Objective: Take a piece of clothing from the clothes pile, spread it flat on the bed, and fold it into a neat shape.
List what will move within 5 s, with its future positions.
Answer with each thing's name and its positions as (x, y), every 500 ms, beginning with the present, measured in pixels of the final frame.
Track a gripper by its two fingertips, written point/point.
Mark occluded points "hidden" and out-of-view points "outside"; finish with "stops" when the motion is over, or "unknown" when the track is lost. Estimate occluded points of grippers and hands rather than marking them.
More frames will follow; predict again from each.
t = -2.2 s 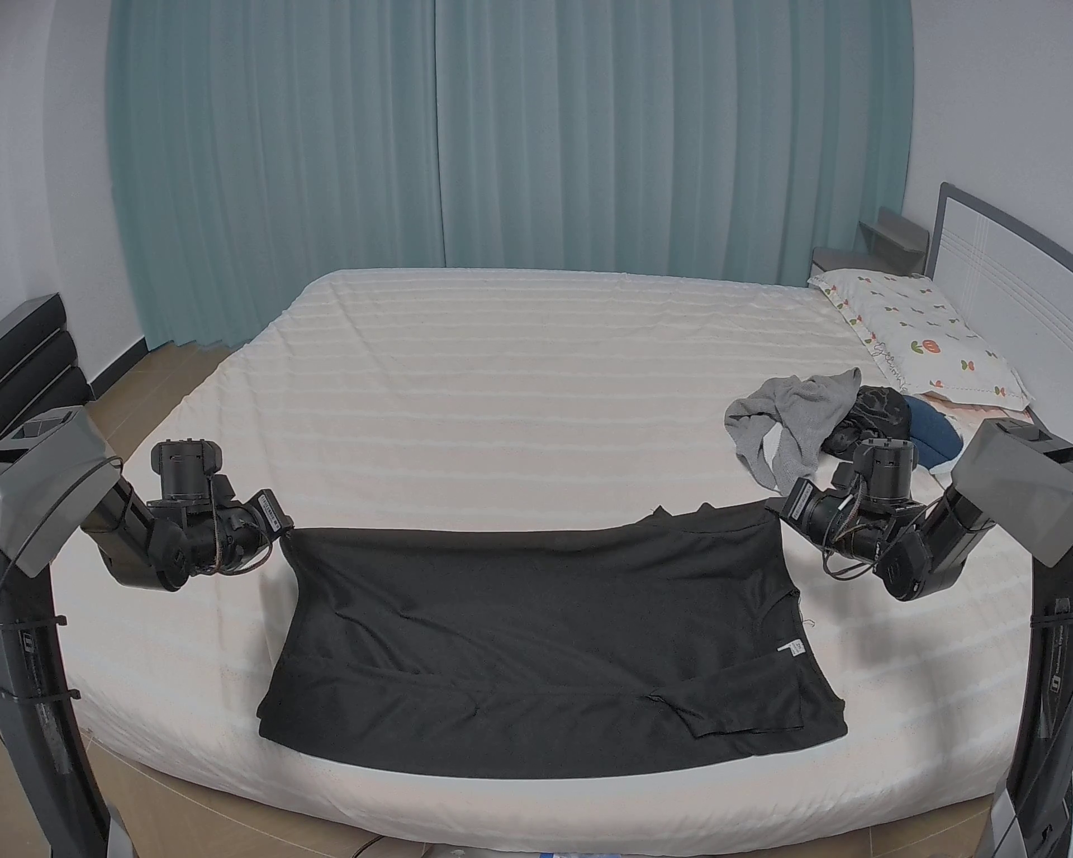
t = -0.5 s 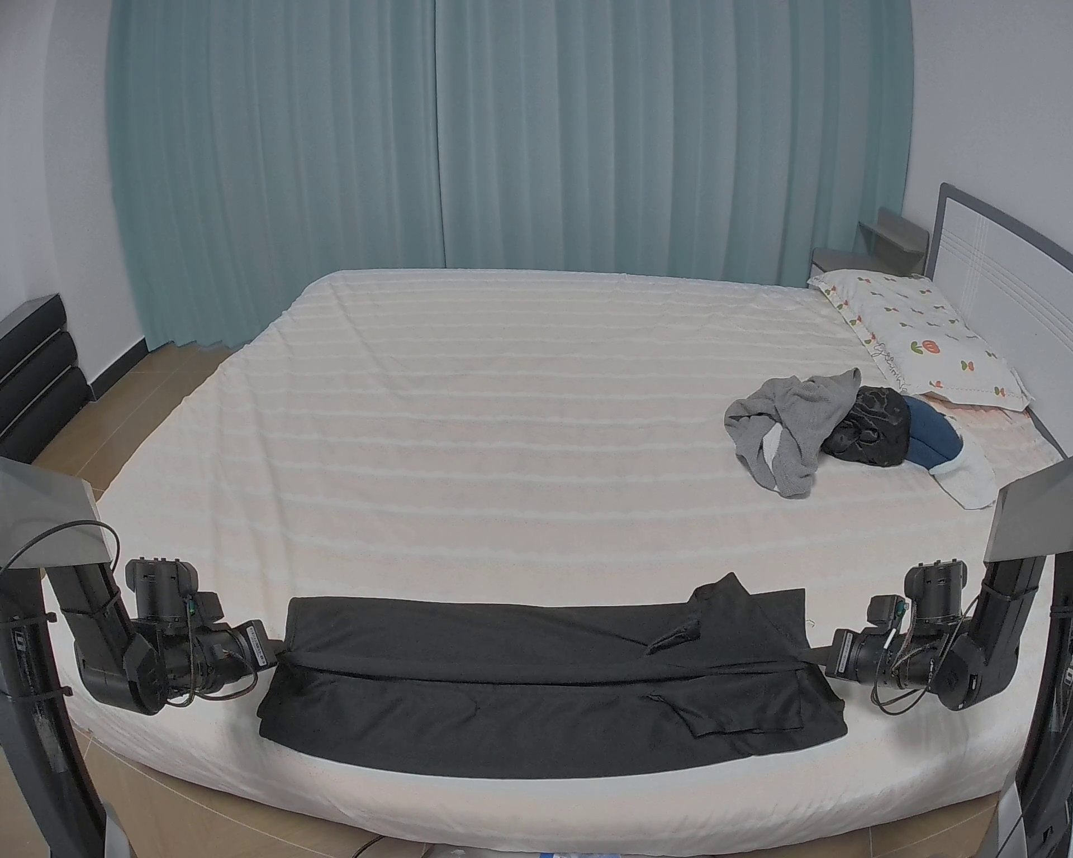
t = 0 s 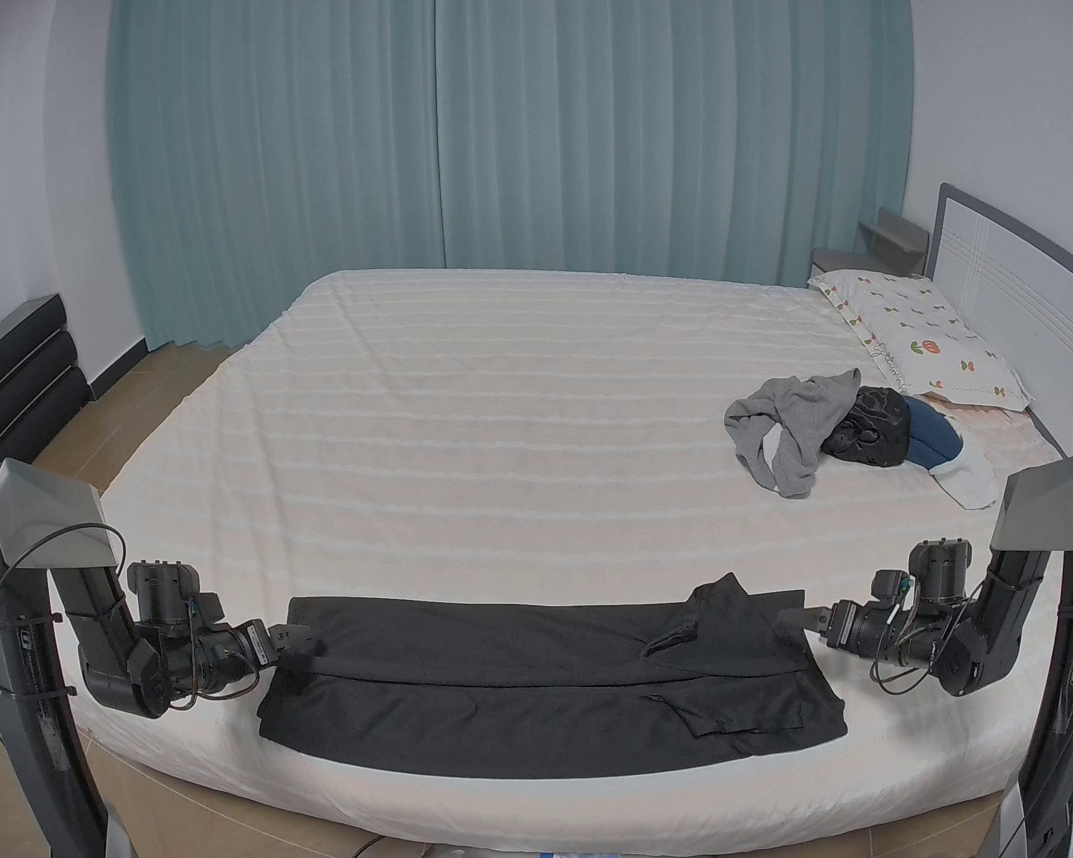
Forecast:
robot's left gripper: (257, 654)/(308, 632) (254, 591)/(296, 553) (270, 605)/(311, 567) (287, 609)/(329, 575) (303, 595)/(306, 593) (297, 589)/(299, 587) (297, 591)/(299, 588) (289, 585)/(292, 583) (284, 583)/(287, 581) (267, 609)/(306, 569) (261, 617)/(299, 574)
robot's right gripper: (784, 607)/(825, 625) (777, 546)/(808, 585) (773, 568)/(804, 607) (771, 570)/(802, 609) (772, 566)/(803, 605) (769, 566)/(800, 603) (773, 570)/(793, 594) (789, 572)/(791, 575) (793, 569)/(795, 571) (782, 562)/(806, 591) (782, 555)/(812, 596)

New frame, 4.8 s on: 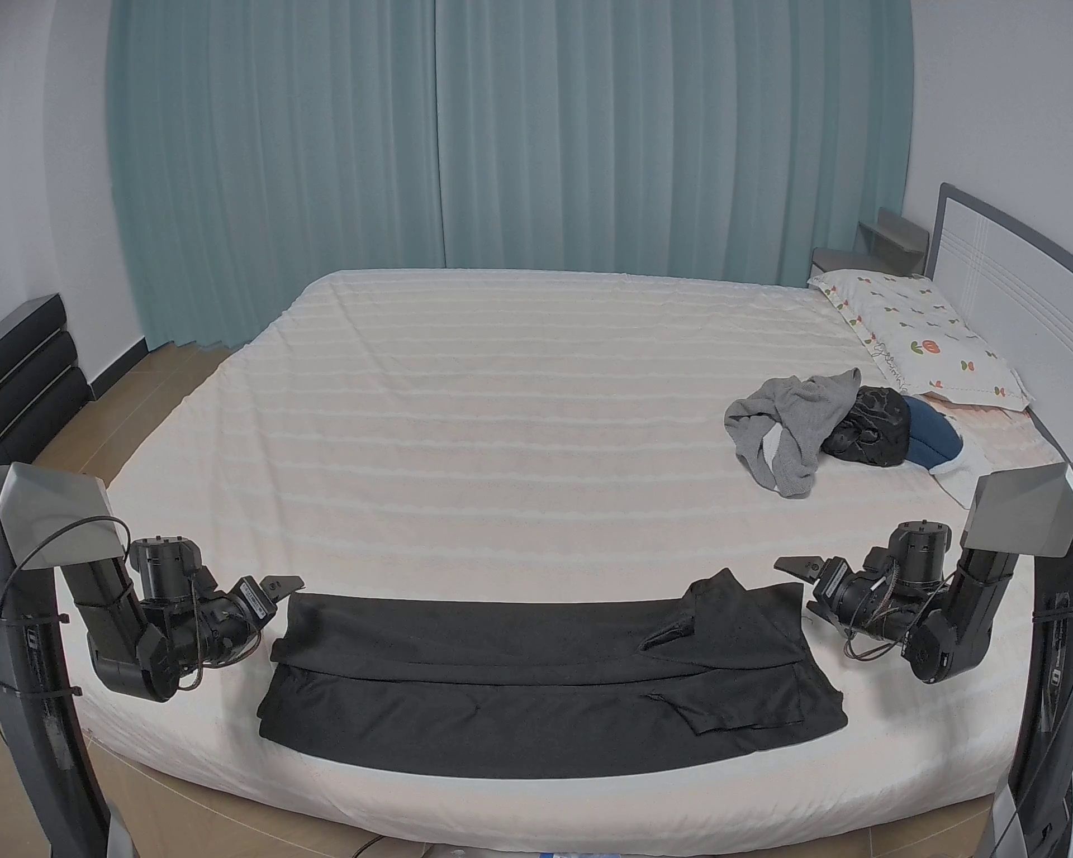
black T-shirt: (557, 680) (556, 665) (555, 654) (555, 654) (555, 654) (555, 654) (555, 653) (555, 652) (551, 639) (547, 635) (552, 647)
robot's left gripper: (261, 624)/(300, 583) (267, 624)/(305, 579) (273, 637)/(312, 593) (291, 613)/(293, 610) (291, 602)/(293, 599) (291, 598)/(293, 596) (290, 595)/(292, 593) (289, 594)/(291, 591) (287, 563)/(289, 561) (274, 498)/(277, 496) (286, 596)/(288, 594)
robot's right gripper: (781, 556)/(811, 597) (779, 557)/(810, 598) (780, 554)/(811, 595) (771, 562)/(805, 604) (756, 578)/(796, 620) (758, 584)/(802, 626) (750, 588)/(795, 630) (771, 609)/(774, 611) (775, 561)/(777, 564) (786, 507)/(788, 510) (782, 587)/(785, 589)

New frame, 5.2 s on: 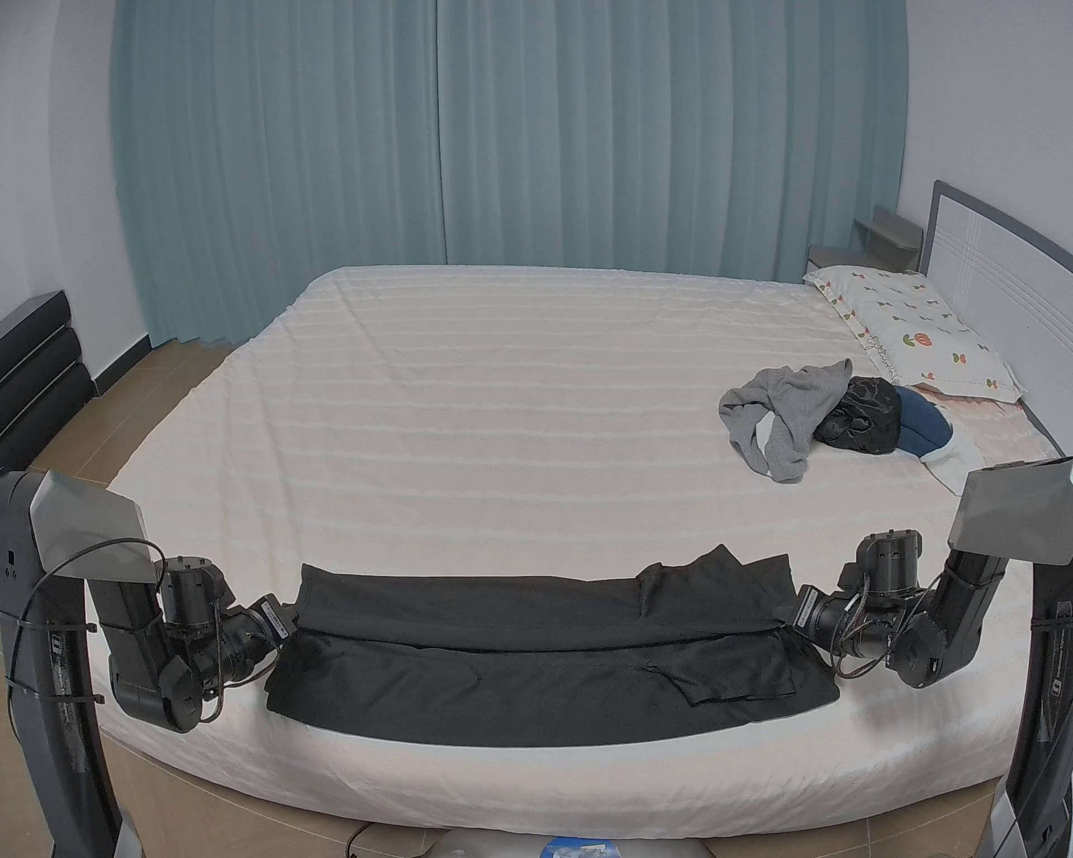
robot's left gripper: (289, 614)/(292, 612) (267, 636)/(312, 604) (272, 582)/(311, 536) (294, 579)/(332, 538) (307, 573)/(309, 570) (302, 579)/(304, 577) (302, 579)/(304, 577) (283, 599)/(323, 555) stops
robot's right gripper: (781, 606)/(784, 607) (763, 583)/(806, 612) (767, 522)/(802, 568) (772, 525)/(801, 574) (770, 521)/(799, 568) (781, 548)/(784, 552) (786, 543)/(790, 548) (773, 516)/(808, 558) (719, 560)/(765, 579) (719, 562)/(765, 580) (750, 585)/(755, 586)

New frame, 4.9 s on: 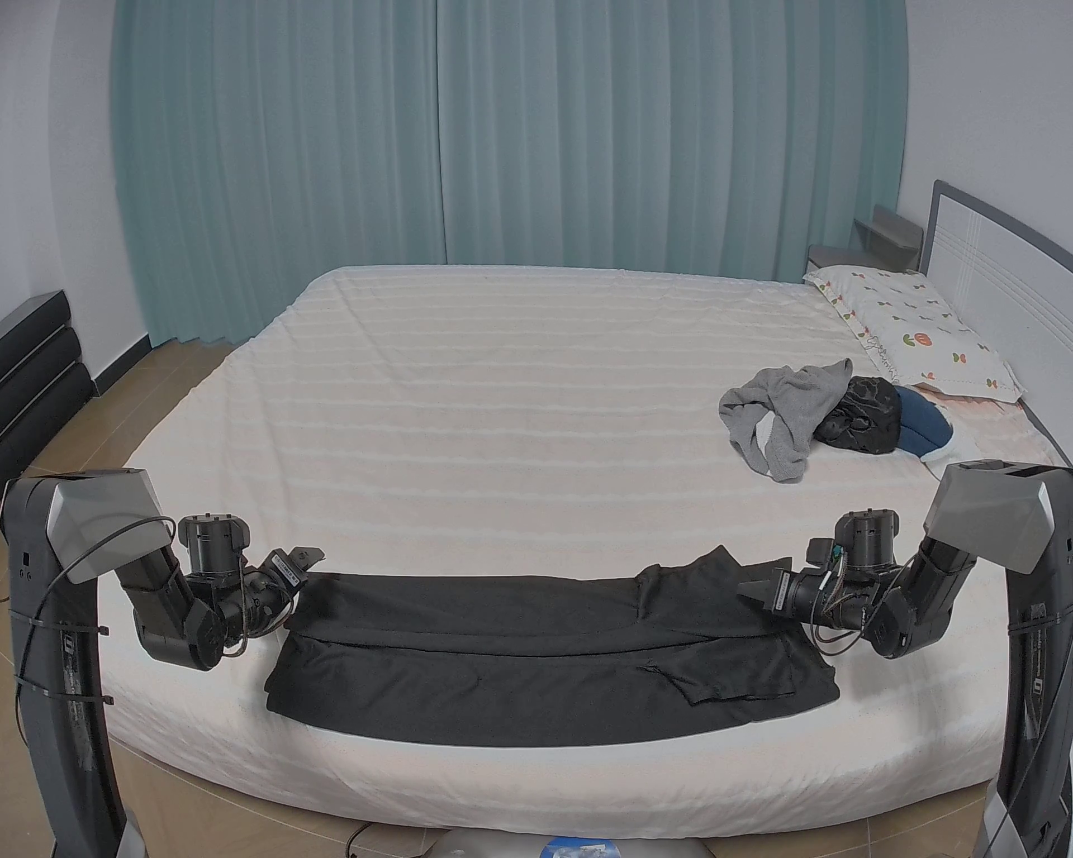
robot's left gripper: (280, 601)/(319, 556) (281, 598)/(319, 553) (281, 598)/(319, 553) (276, 596)/(313, 550) (285, 620)/(322, 572) (295, 613)/(311, 597) (290, 602)/(292, 599) (285, 600)/(288, 597) (280, 625)/(324, 585) (298, 626)/(301, 624) (287, 621)/(290, 620)
robot's right gripper: (742, 580)/(759, 585) (763, 587)/(765, 587) (779, 593)/(781, 593) (768, 607)/(781, 610) (756, 582)/(793, 606) (761, 587)/(797, 612) stops

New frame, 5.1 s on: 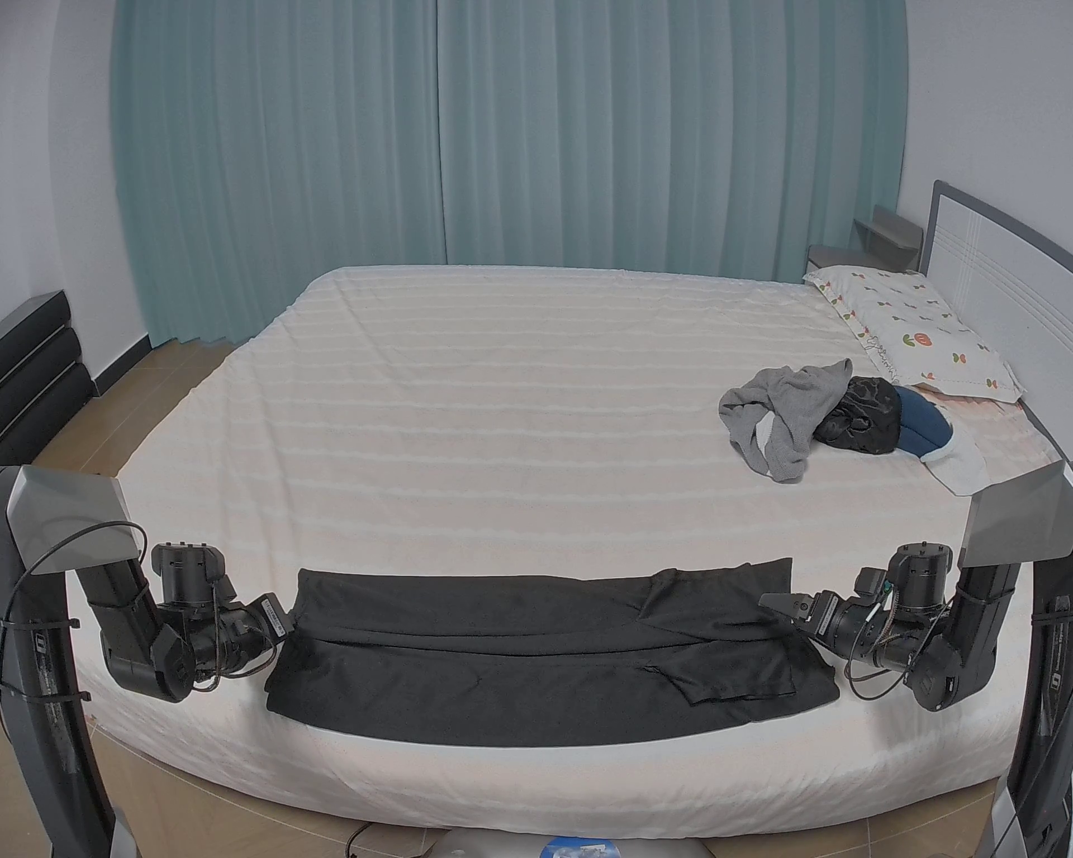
black T-shirt: (552, 654) (552, 654) (552, 654) (552, 654) (552, 654) (552, 654) (552, 654) (552, 654) (549, 640) (547, 628) (547, 628)
robot's left gripper: (287, 622)/(291, 620) (262, 599)/(303, 556) (289, 578)/(328, 536) (306, 573)/(311, 569) (296, 573)/(298, 570) (293, 571)/(295, 568) (293, 570)/(296, 567) (267, 594)/(307, 552) (259, 633)/(298, 584) (265, 643)/(299, 592) (268, 652)/(302, 602)
robot's right gripper: (765, 592)/(803, 618) (765, 591)/(803, 617) (763, 595)/(801, 620) (762, 595)/(800, 620) (764, 593)/(801, 619) (763, 594)/(801, 620) (761, 595)/(799, 620) (759, 586)/(797, 612) (742, 583)/(785, 615) (708, 618)/(749, 660) (710, 624)/(753, 665)

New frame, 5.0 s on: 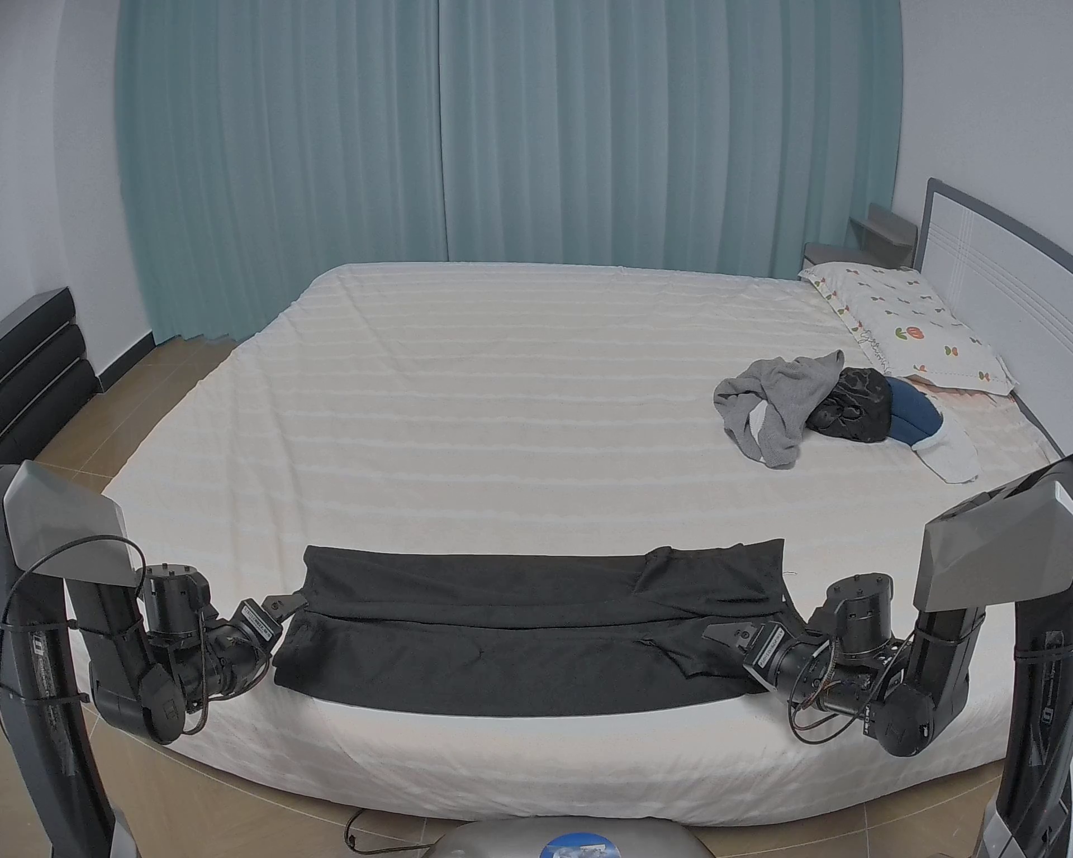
robot's right gripper: (710, 624)/(753, 665) (705, 633)/(749, 674) (702, 632)/(746, 672) (730, 650)/(732, 652) (727, 663)/(729, 665) (718, 655)/(748, 679) (741, 617)/(783, 659) (706, 639)/(753, 678) (695, 623)/(743, 663) (718, 637)/(772, 667) (737, 649)/(795, 670)

